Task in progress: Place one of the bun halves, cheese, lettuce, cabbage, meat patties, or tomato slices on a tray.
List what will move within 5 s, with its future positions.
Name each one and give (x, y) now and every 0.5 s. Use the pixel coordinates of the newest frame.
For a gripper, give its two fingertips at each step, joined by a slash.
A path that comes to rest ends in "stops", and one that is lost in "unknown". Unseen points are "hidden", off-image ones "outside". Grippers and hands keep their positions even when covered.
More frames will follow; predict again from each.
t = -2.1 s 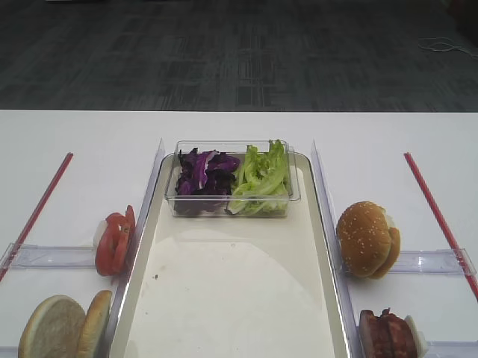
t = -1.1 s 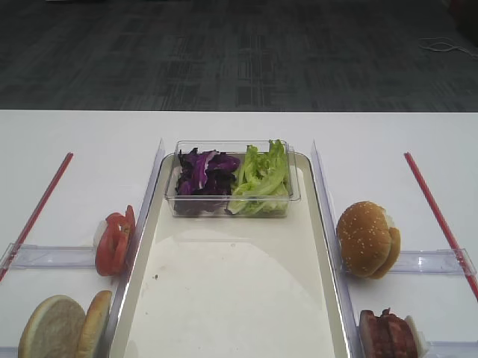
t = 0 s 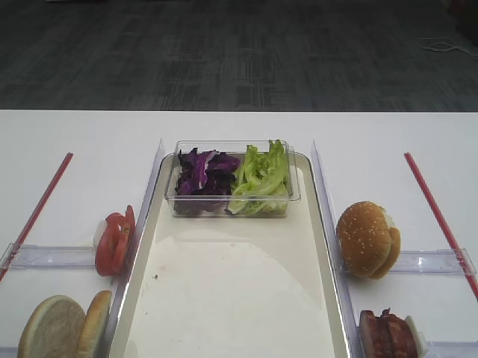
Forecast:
robot's left gripper: outside outside outside/(35, 299) (46, 287)/(98, 288) (69, 289)/(120, 294) (77, 299)/(127, 303) (77, 313)/(125, 320) (74, 312)/(116, 317) (82, 313)/(105, 315) (83, 314)/(99, 316) (81, 316)/(96, 317)

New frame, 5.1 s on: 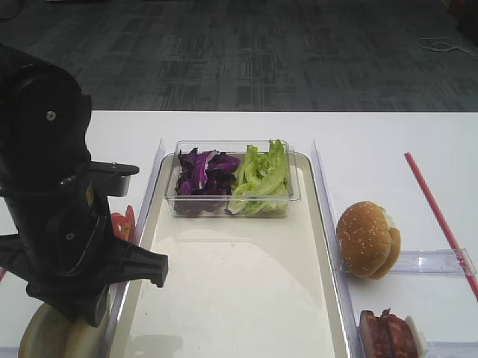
plain bun half: (87, 329) (86, 327) (88, 316) (101, 285) (131, 262) (181, 247) (219, 242) (241, 240) (244, 242) (246, 245) (250, 270)
robot's left gripper: (80, 315)/(95, 317) (79, 314)/(94, 315) (76, 305)/(91, 307) (88, 261)/(104, 262) (116, 237)/(131, 237) (163, 228)/(176, 225) (196, 230)/(205, 222) (224, 244)/(231, 235) (227, 241)/(234, 233) (226, 240)/(233, 234) (230, 262)/(236, 255)

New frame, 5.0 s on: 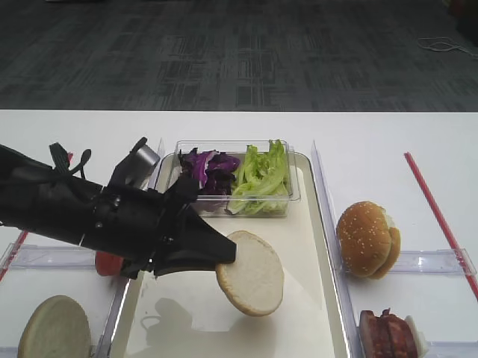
plain bun half: (250, 273) (242, 276) (243, 283) (242, 283) (239, 284) (237, 287) (234, 290) (233, 294) (235, 298) stops
robot's left gripper: (230, 264)/(236, 257) (223, 265)/(230, 258) (227, 276)/(234, 270) (225, 276)/(232, 269) (223, 277)/(232, 268) (218, 281)/(236, 264) (216, 281)/(234, 264) (207, 281)/(227, 266) (195, 300)/(217, 286) (192, 308)/(215, 295) (173, 291)/(197, 284)

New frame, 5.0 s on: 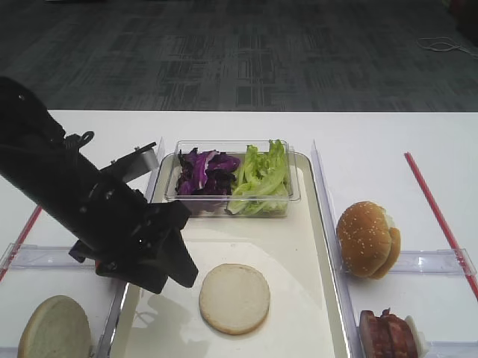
robot's left gripper: (169, 291)/(194, 284) (116, 278)/(143, 278) (64, 259)/(91, 265) (52, 254)/(79, 260) (12, 244)/(40, 247) outside/(9, 242) outside outside outside outside outside

